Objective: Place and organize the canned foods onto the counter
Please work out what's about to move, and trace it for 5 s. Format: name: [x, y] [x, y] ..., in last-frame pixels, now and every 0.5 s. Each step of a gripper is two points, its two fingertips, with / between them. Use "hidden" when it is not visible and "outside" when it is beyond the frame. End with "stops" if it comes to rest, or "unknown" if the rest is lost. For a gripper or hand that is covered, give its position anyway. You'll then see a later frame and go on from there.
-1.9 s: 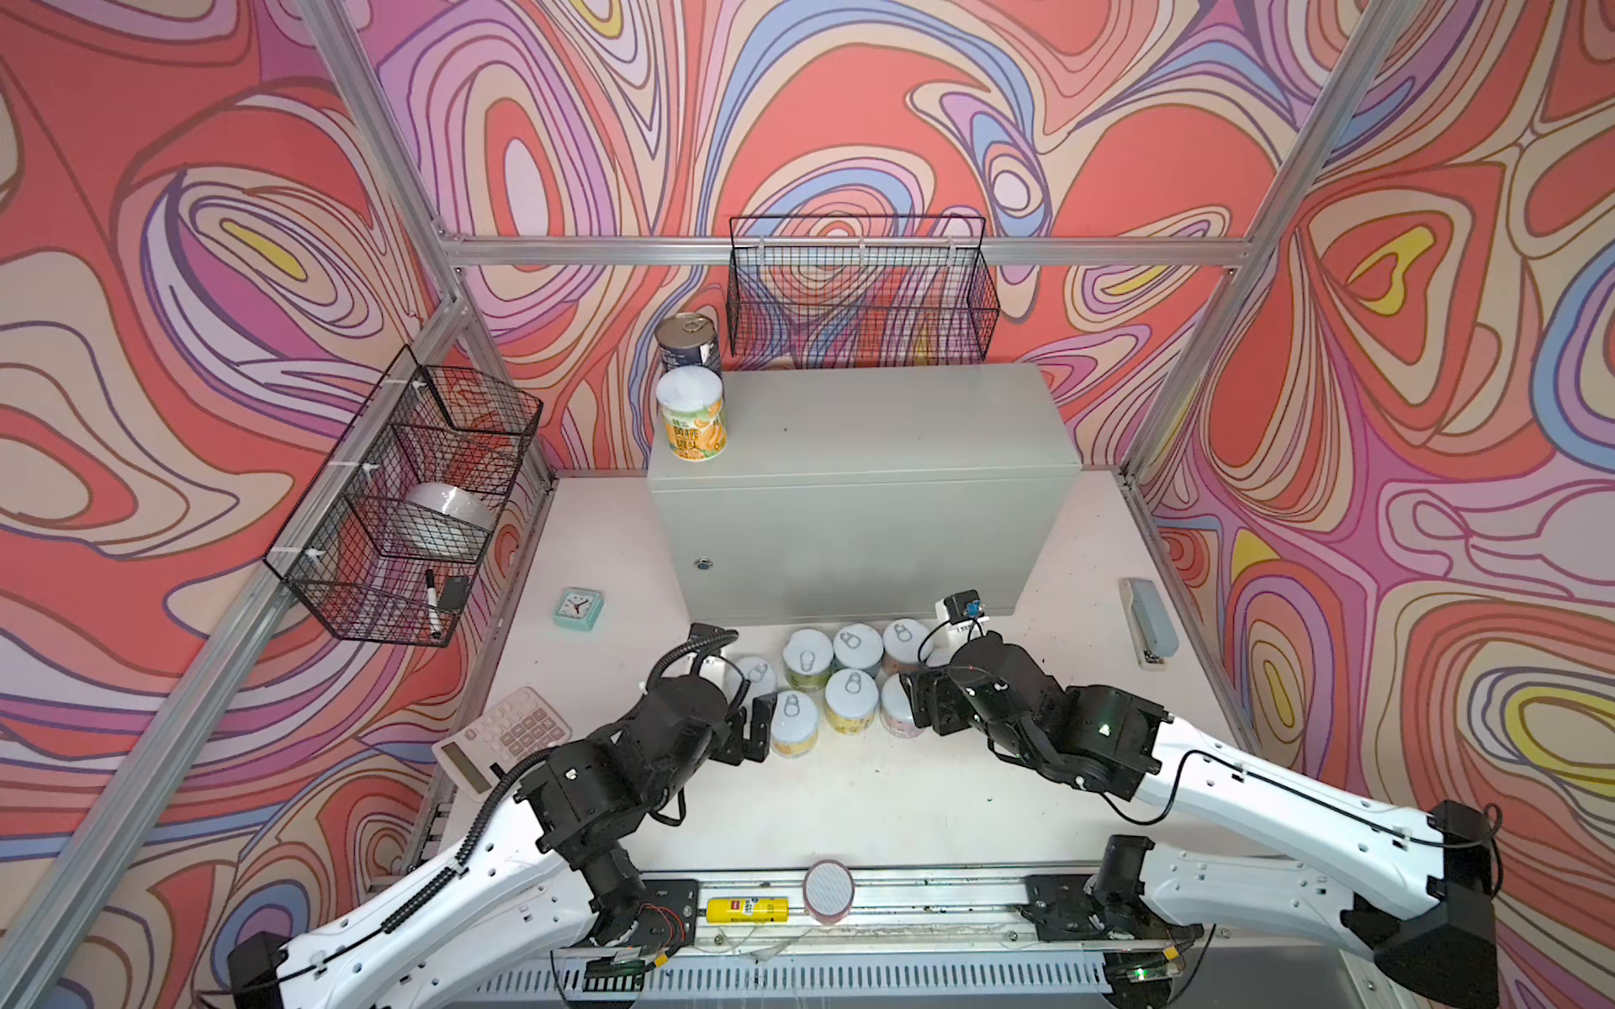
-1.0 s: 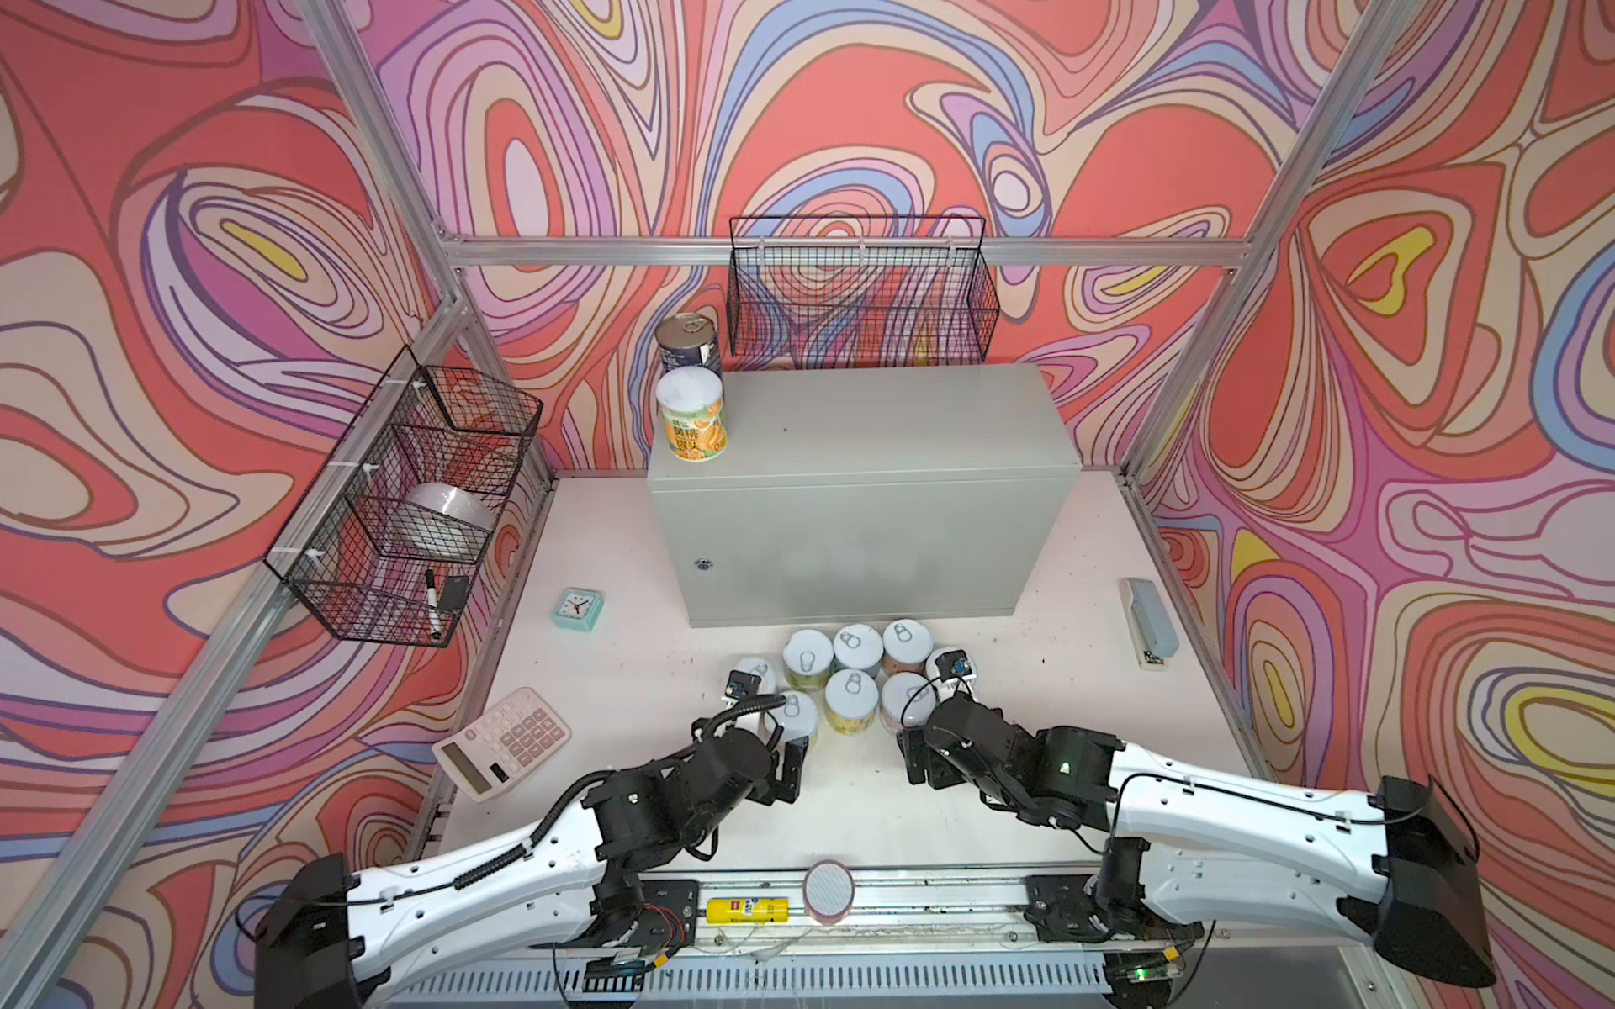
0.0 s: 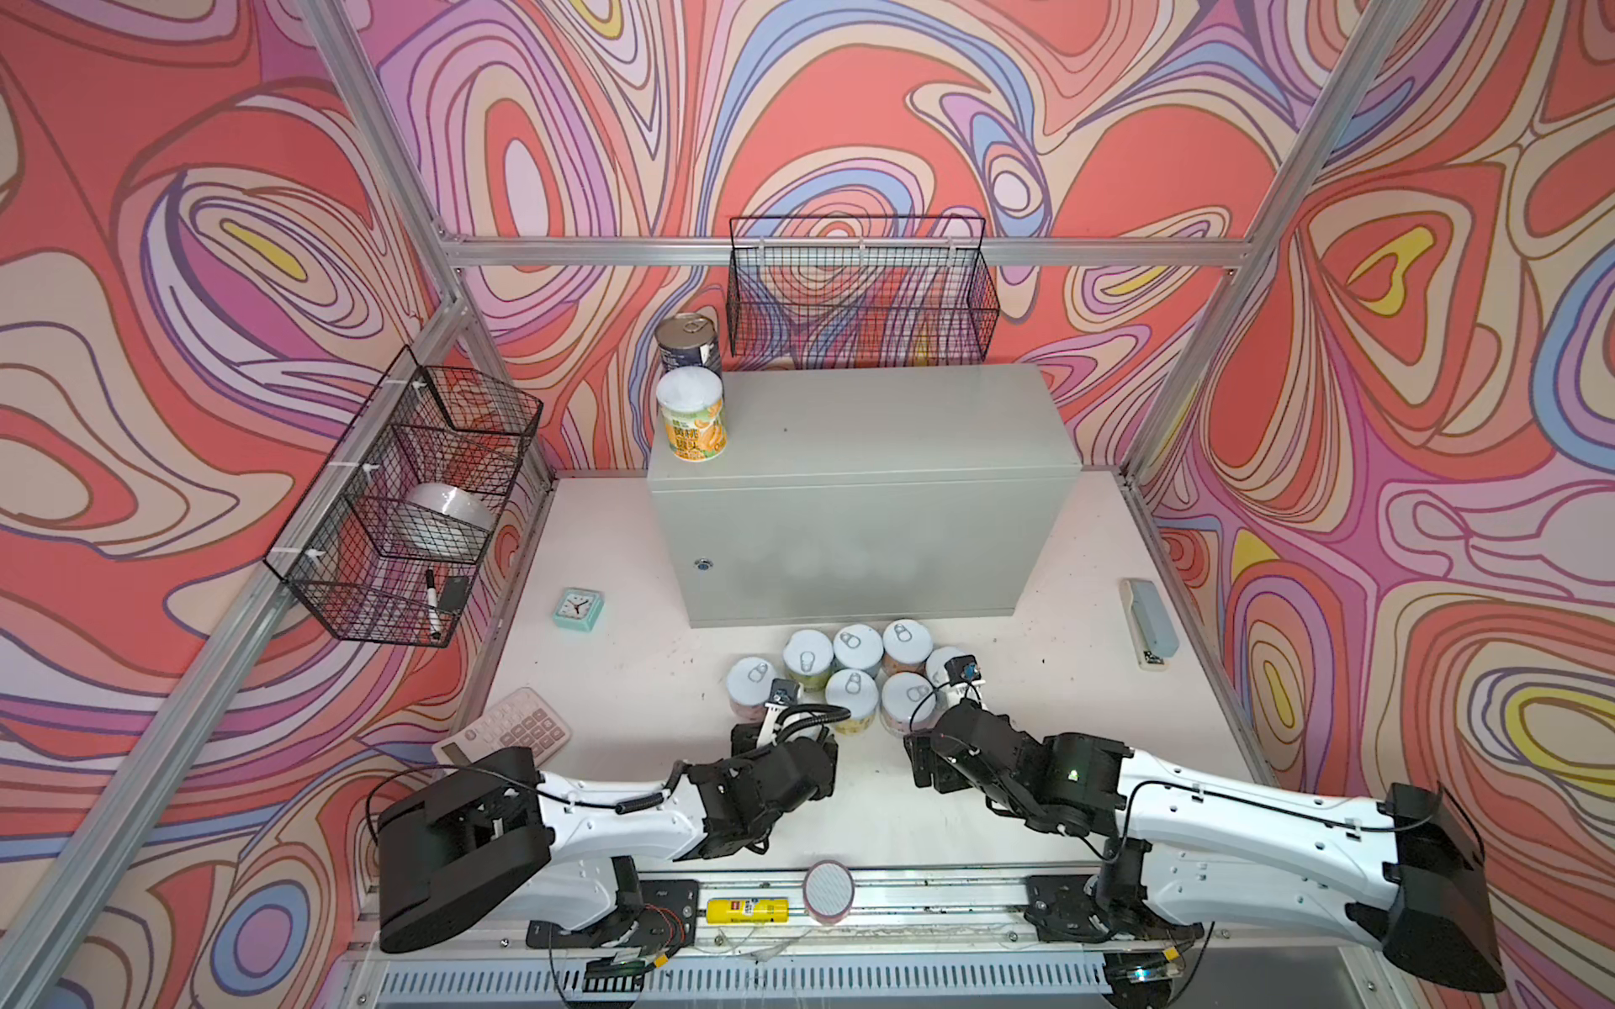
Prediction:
small can with bright yellow label: [792, 721] [792, 721] [792, 719] [797, 711] [804, 704] [796, 685] [804, 552] [815, 434] hidden hidden hidden
robot's left gripper: [769, 726]/[831, 739] [767, 720]/[828, 729] [759, 719]/[822, 724] [764, 713]/[826, 715] [774, 711]/[822, 710] [760, 703]/[811, 705] [772, 572]/[833, 583] [777, 447]/[838, 460] [782, 432]/[838, 442] [777, 413]/[833, 420] [777, 414]/[833, 421]
robot's right gripper: [906, 740]/[963, 728] [906, 743]/[963, 730] [909, 740]/[967, 727] [911, 741]/[969, 728] [916, 740]/[973, 726] [916, 736]/[974, 724] [922, 708]/[982, 701] [891, 617]/[958, 609] [927, 590]/[993, 587] [921, 592]/[985, 589] [916, 596]/[980, 592]

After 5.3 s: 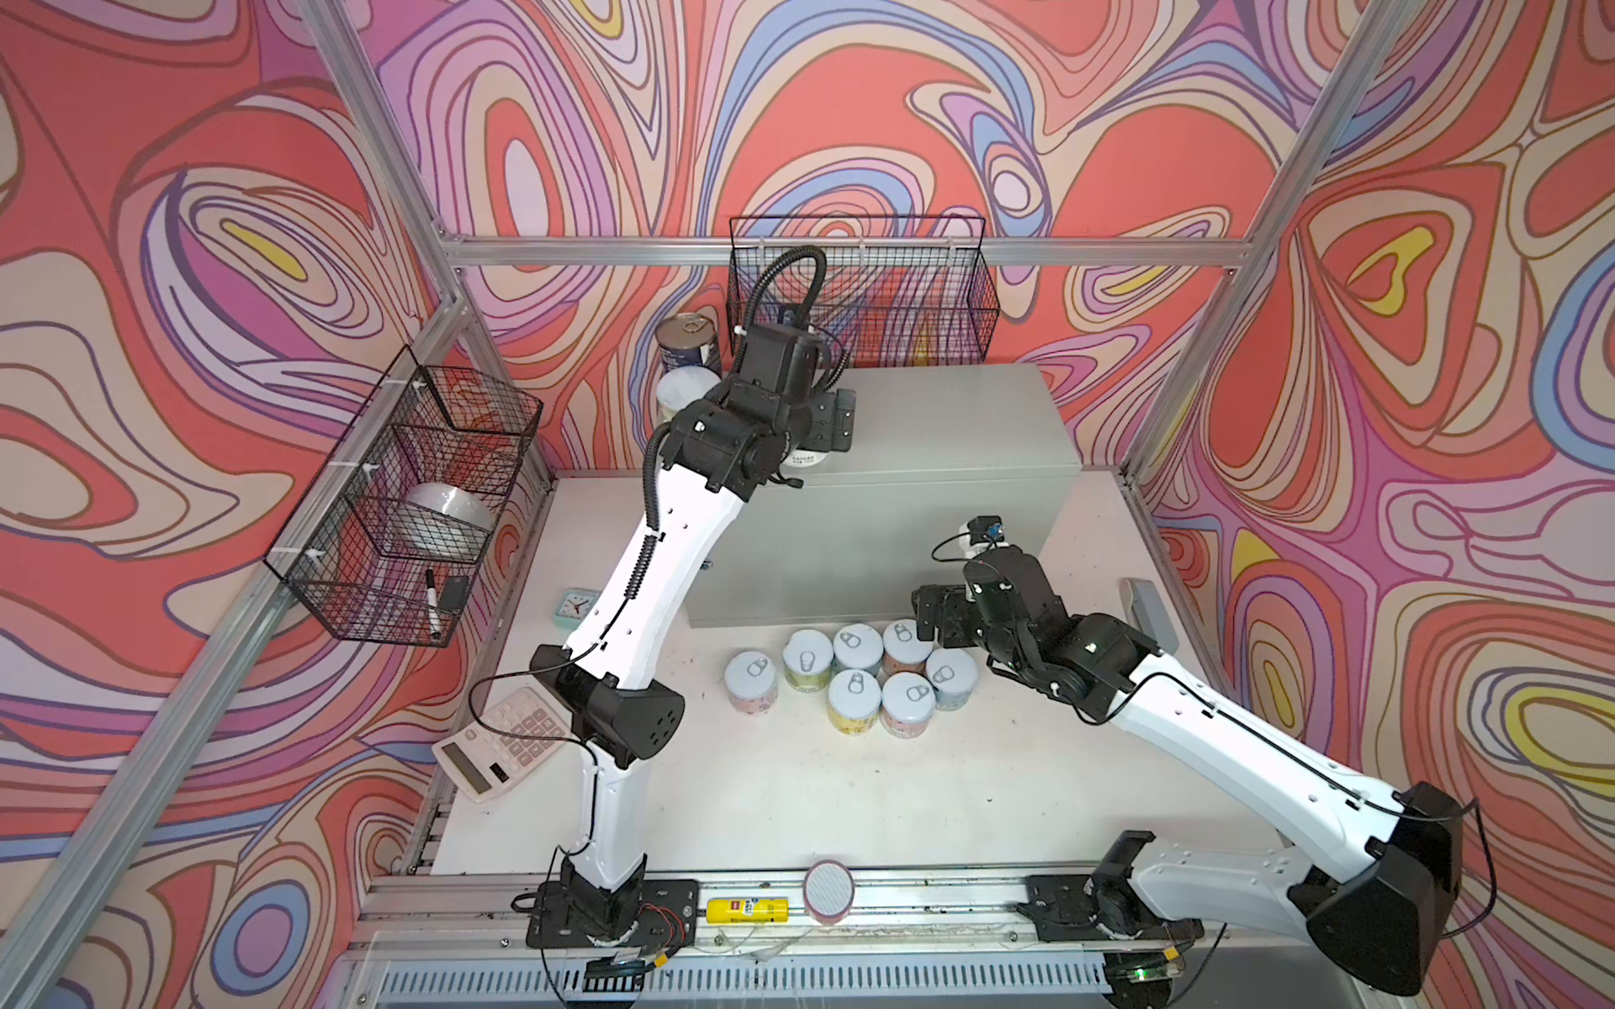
small can with bright yellow label: [800, 426] [800, 426] [800, 426] [800, 426] [800, 426] [800, 426] [796, 420] [783, 404] [768, 391] [759, 385] [757, 383]
robot's left gripper: [771, 401]/[843, 408] [755, 358]/[834, 369] [664, 416]/[756, 431] [715, 528]/[788, 542] [734, 551]/[800, 561] [731, 566]/[793, 573] [733, 579]/[792, 586] [731, 588]/[789, 596] [729, 595]/[787, 603] stops
robot's right gripper: [914, 596]/[978, 592] [907, 570]/[970, 566] [889, 497]/[953, 485] [875, 487]/[937, 471] [838, 469]/[890, 452] [811, 464]/[852, 446] [794, 444]/[834, 426] [773, 425]/[810, 410] [759, 405]/[796, 391] [749, 395]/[785, 383] [764, 409]/[810, 395]

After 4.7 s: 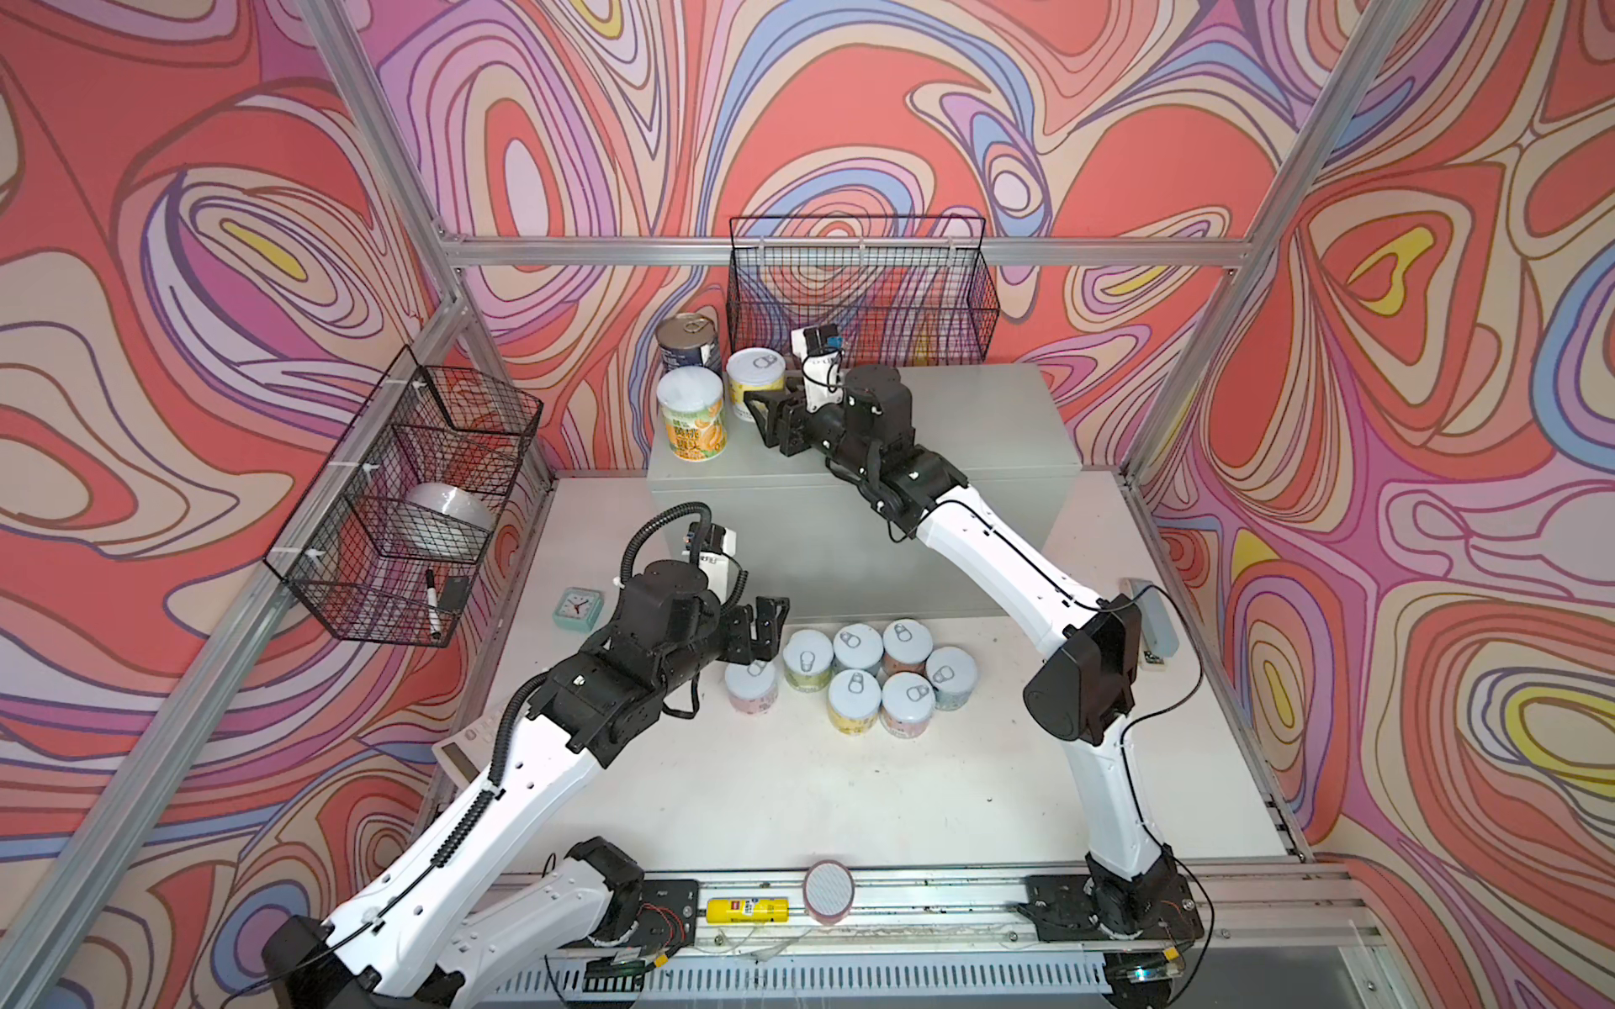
robot's left gripper: [727, 595]/[787, 604] [718, 612]/[784, 622] [713, 616]/[779, 626] [700, 670]/[762, 674] [707, 694]/[767, 699] [703, 694]/[763, 697] [702, 713]/[763, 717] [706, 710]/[768, 714] [732, 687]/[793, 692] [727, 681]/[784, 682] [734, 677]/[773, 678]
robot's right gripper: [747, 396]/[787, 383] [792, 427]/[840, 413] [836, 475]/[886, 458] [835, 616]/[887, 590] [848, 697]/[899, 672] [855, 710]/[906, 686] [860, 706]/[911, 682] [868, 708]/[920, 684] stops

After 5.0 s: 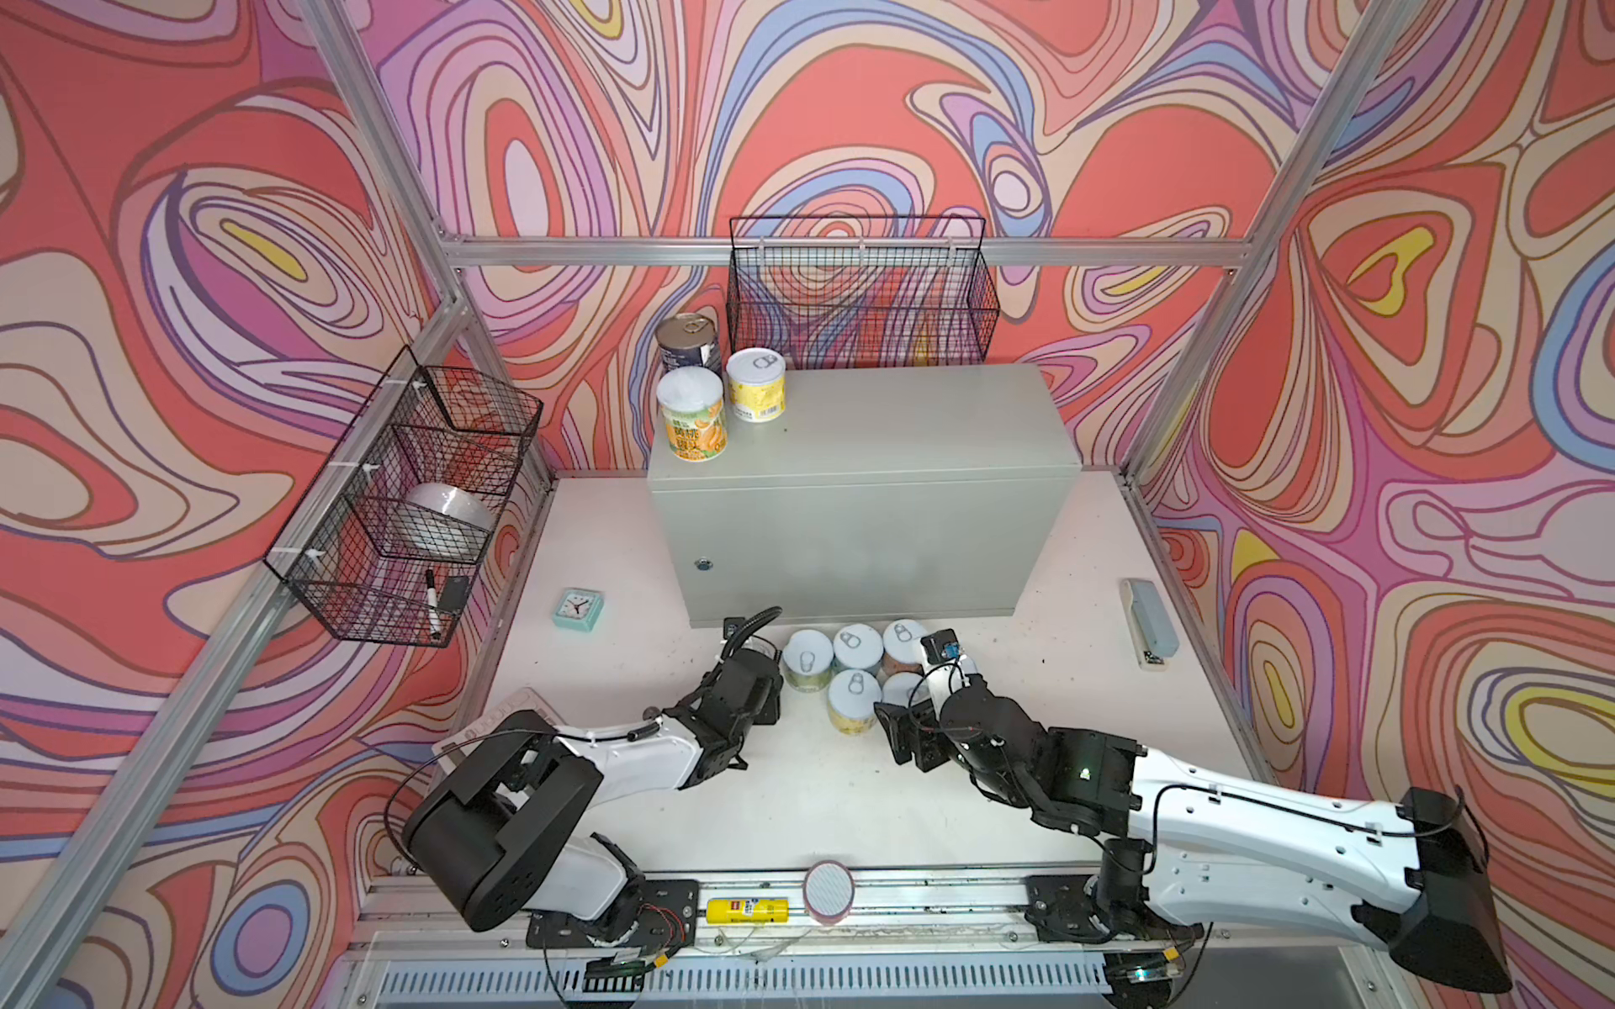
small can with pink label: [755, 668] [739, 676] [739, 623] [762, 531] [790, 442] [799, 429] hidden hidden [800, 434] stops
robot's left gripper: [734, 677]/[773, 678] [719, 686]/[759, 687] [720, 631]/[768, 635] [738, 544]/[792, 554] [759, 458]/[814, 468] [776, 432]/[827, 440] [782, 434]/[831, 442] [765, 423]/[839, 435] [756, 389]/[835, 404] [640, 412]/[736, 427] [635, 496]/[723, 508]
robot's right gripper: [876, 707]/[929, 682] [876, 706]/[929, 682] [891, 696]/[946, 675] [888, 634]/[950, 617] [909, 545]/[976, 538] [910, 503]/[978, 495] [893, 487]/[961, 477] [885, 484]/[953, 473] [858, 484]/[923, 472] [833, 446]/[898, 432] [831, 441]/[896, 430]

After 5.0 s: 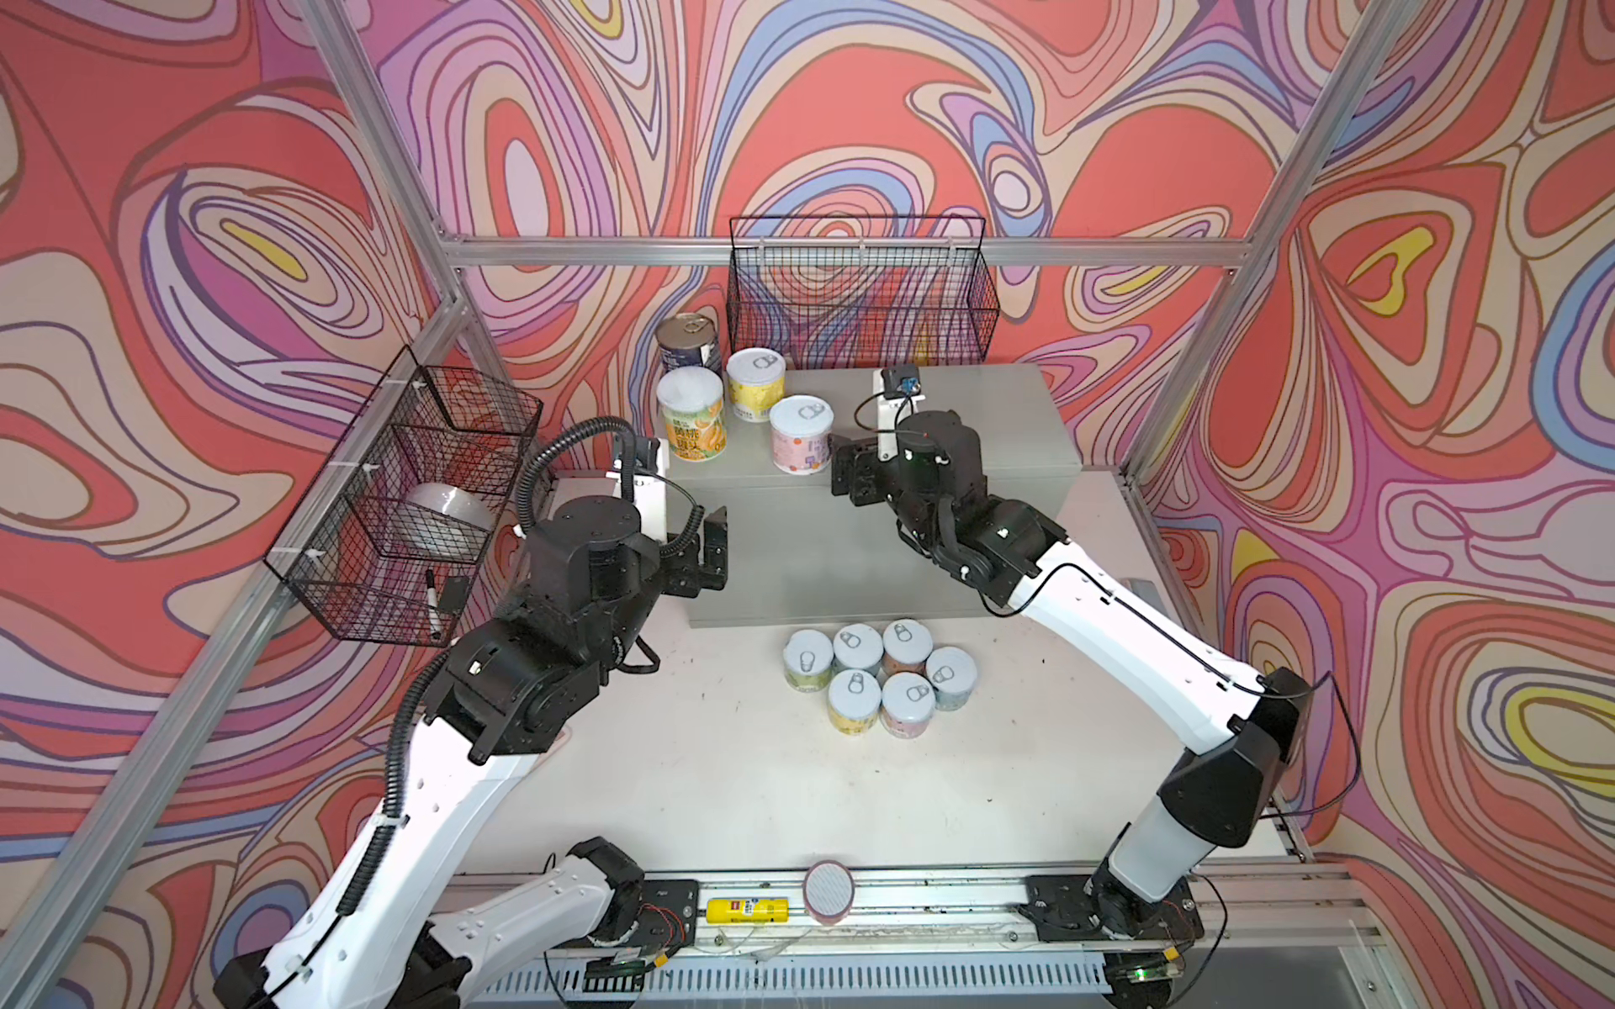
small can with pink label: [800, 434] [787, 430] [772, 427] [757, 425] stops
robot's left gripper: [636, 498]/[724, 511] [681, 550]/[755, 562] [687, 558]/[759, 570] [683, 563]/[756, 576] [680, 583]/[753, 593] [692, 638]/[756, 645] [722, 683]/[788, 696] [740, 697]/[804, 710] stops
robot's right gripper: [831, 439]/[897, 427] [821, 441]/[885, 428] [799, 441]/[860, 427] [782, 435]/[841, 422] [789, 441]/[848, 427] [901, 514]/[963, 497] [961, 665]/[1020, 659] [974, 707]/[1037, 716] [959, 717]/[1012, 729] [953, 706]/[1003, 717] [940, 703]/[993, 711]

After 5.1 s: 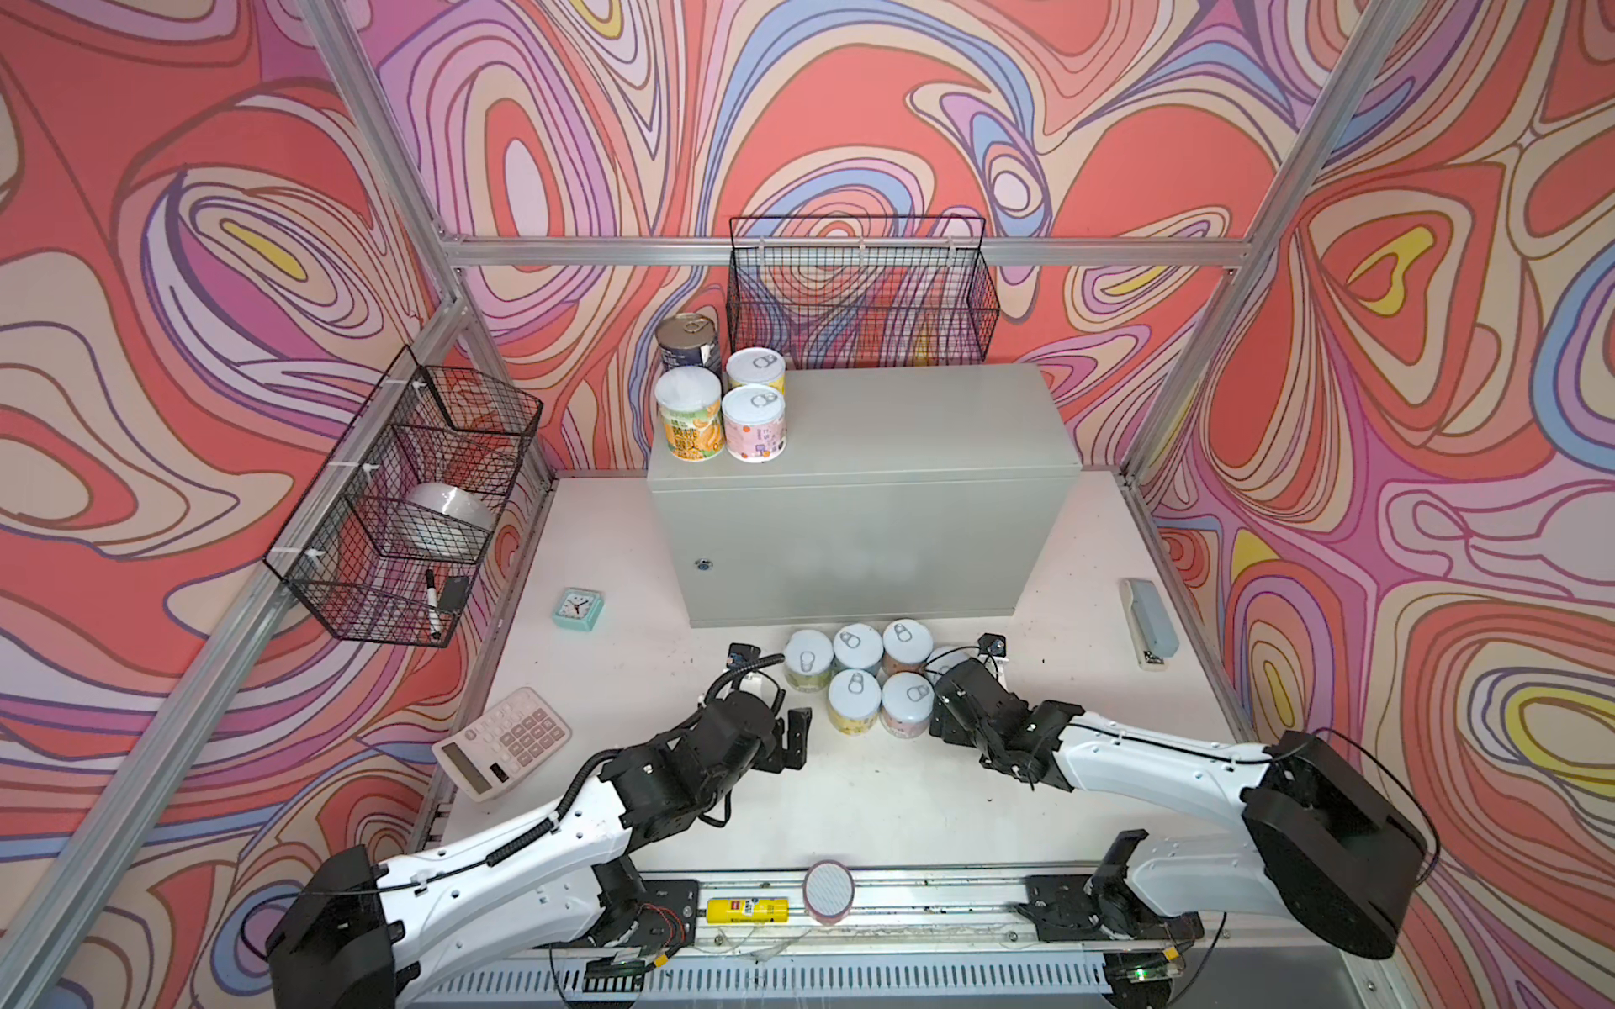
small can with pale blue label: [951, 676] hidden hidden hidden hidden hidden [959, 550] [901, 447] [865, 417] [863, 414] [855, 406]
robot's left gripper: [748, 703]/[809, 713] [747, 702]/[808, 711] [751, 702]/[811, 710] [757, 699]/[816, 708] [753, 688]/[813, 696] [745, 633]/[808, 643] [732, 618]/[795, 628] [744, 616]/[805, 628] [748, 608]/[807, 618] stops
robot's right gripper: [938, 703]/[991, 710] [925, 678]/[982, 685] [926, 667]/[980, 673] [927, 665]/[972, 669] [947, 663]/[994, 670] [952, 630]/[1001, 634] [919, 560]/[970, 557] [856, 447]/[912, 438] [819, 444]/[873, 430] [831, 428]/[884, 417] [825, 422]/[877, 412]

